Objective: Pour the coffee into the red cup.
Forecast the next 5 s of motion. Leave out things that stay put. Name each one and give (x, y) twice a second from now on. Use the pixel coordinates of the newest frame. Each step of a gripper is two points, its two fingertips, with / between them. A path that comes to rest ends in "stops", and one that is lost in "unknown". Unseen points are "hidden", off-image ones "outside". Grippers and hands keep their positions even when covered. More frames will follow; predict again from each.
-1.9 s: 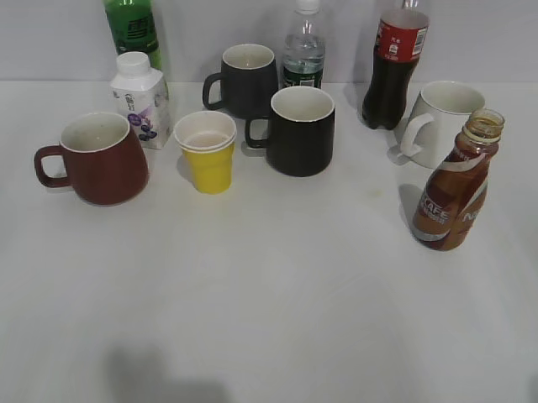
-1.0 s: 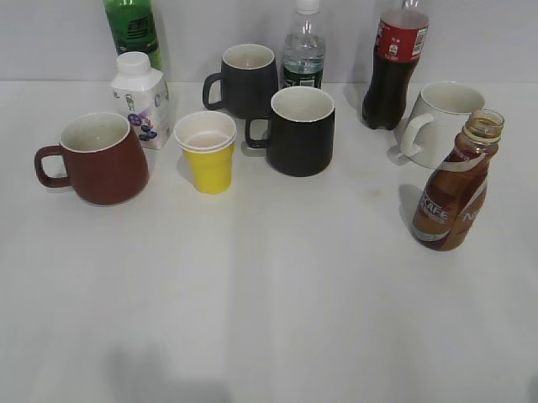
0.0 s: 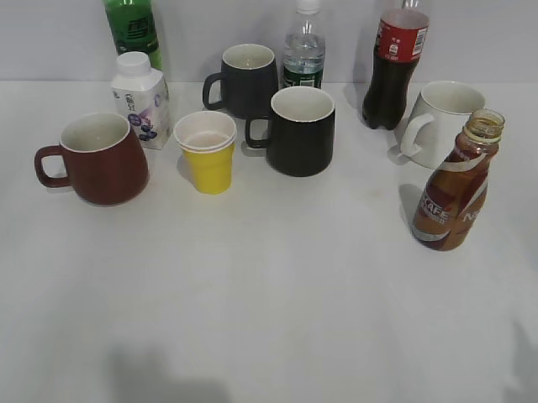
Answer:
red mug: (97, 159) (97, 159) (97, 159) (97, 159) (97, 159) (97, 159) (102, 154) (91, 138) (62, 137) (67, 144) (84, 158)
robot's left gripper: outside outside outside outside/(17, 179) (22, 177)/(52, 178) (39, 161)/(67, 162) (64, 148)/(76, 149) (52, 130)/(58, 130) (18, 126)/(24, 126) (26, 124)/(32, 125) (51, 136)/(57, 138)
robot's right gripper: outside outside outside outside outside outside outside (505, 229)/outside (475, 218)/(531, 216) (460, 203)/(515, 196) (425, 191)/(477, 184)

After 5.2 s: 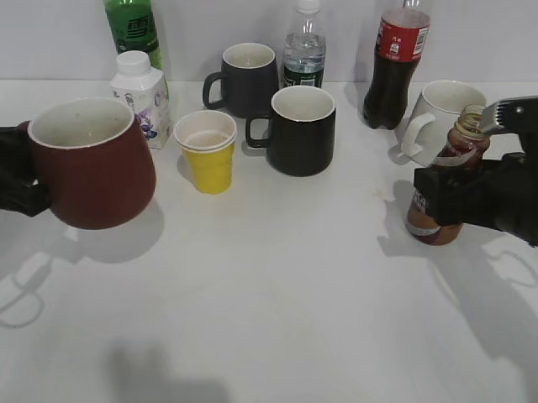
red mug: (89, 163) (136, 192) (163, 195) (198, 197) (218, 215) (222, 220) (233, 222) (243, 221) (244, 223) (248, 231) (249, 229)
brown Nescafe coffee bottle: (448, 179) (456, 171) (428, 155) (359, 130) (315, 111) (309, 105) (309, 105) (306, 106) (300, 108) (296, 109) (294, 111)
robot's left gripper: (57, 135)/(62, 137) (114, 149)/(119, 152) (133, 157)/(137, 160) (188, 160)/(192, 163) (197, 167)/(200, 171) (205, 168)/(208, 172) (223, 164)/(226, 168) (226, 166)/(229, 170) (228, 167)/(231, 171) (234, 174)/(237, 178) (235, 172)/(238, 176)
robot's right gripper: (422, 180)/(475, 173) (415, 187)/(456, 181) (390, 172)/(429, 160) (318, 155)/(349, 127) (271, 126)/(294, 82) (274, 125)/(290, 78) (276, 124)/(292, 76) (277, 124)/(291, 76) (279, 121)/(290, 72) (281, 119)/(289, 69) (282, 118)/(287, 69)

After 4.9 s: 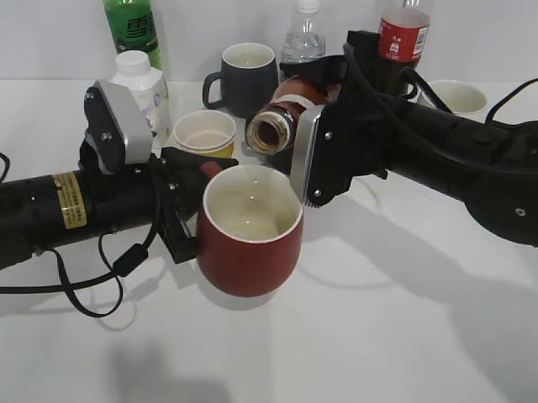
robot's right gripper: (282, 118)/(287, 69) (283, 116)/(286, 67) (282, 109)/(284, 60) (283, 105)/(283, 57) (283, 105)/(282, 57) (283, 104)/(281, 57) (283, 99)/(280, 52) (283, 96)/(279, 50) (283, 93)/(278, 47) (283, 92)/(278, 47) (288, 98)/(287, 51)

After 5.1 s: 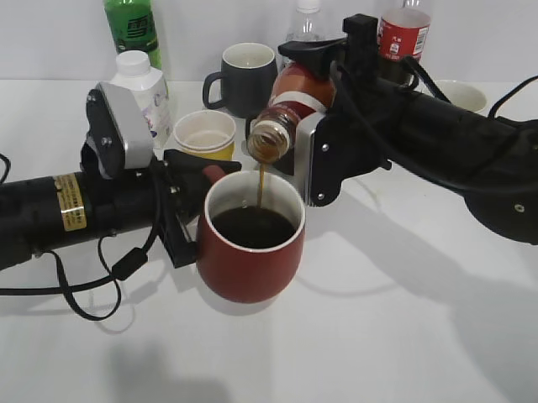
red mug: (250, 235) (227, 199) (203, 163) (148, 136) (89, 134) (93, 149) (107, 158) stops
brown Nescafe coffee bottle: (296, 105) (322, 86) (348, 68) (380, 72) (402, 94) (405, 97) (407, 97) (398, 114) (389, 131) (389, 133) (385, 135)
robot's left gripper: (238, 174)/(241, 179) (233, 160)/(236, 164) (207, 125)/(212, 128) (108, 107)/(113, 109) (30, 113)/(36, 114) (52, 132)/(57, 133) (70, 146)/(77, 147) (60, 153)/(84, 156) (43, 159)/(68, 162) (13, 140)/(41, 143) outside/(13, 154)
robot's right gripper: (288, 99)/(288, 51) (284, 99)/(298, 49) (315, 70)/(351, 35) (349, 82)/(391, 65) (371, 117)/(414, 106) (373, 119)/(415, 108) (373, 119)/(416, 108) (374, 138)/(415, 130) (359, 151)/(398, 144) (356, 156)/(402, 150) (360, 171)/(407, 164)

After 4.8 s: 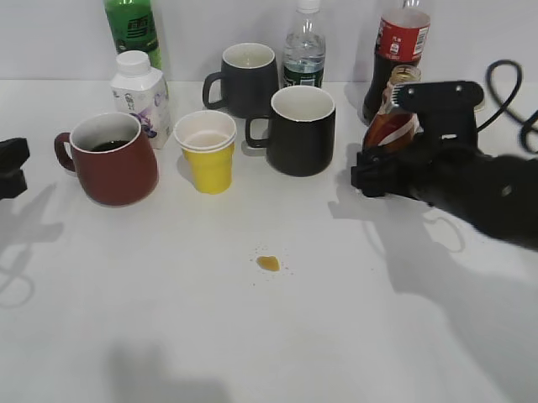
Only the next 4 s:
brown Nescafe coffee bottle: (388, 134) (379, 136) stops
robot's left gripper: outside/(24, 146) outside outside outside outside stops
robot's right gripper: (365, 162)/(413, 157) (355, 162)/(403, 153) (354, 182)/(399, 160) (440, 222)/(486, 189) outside outside stops

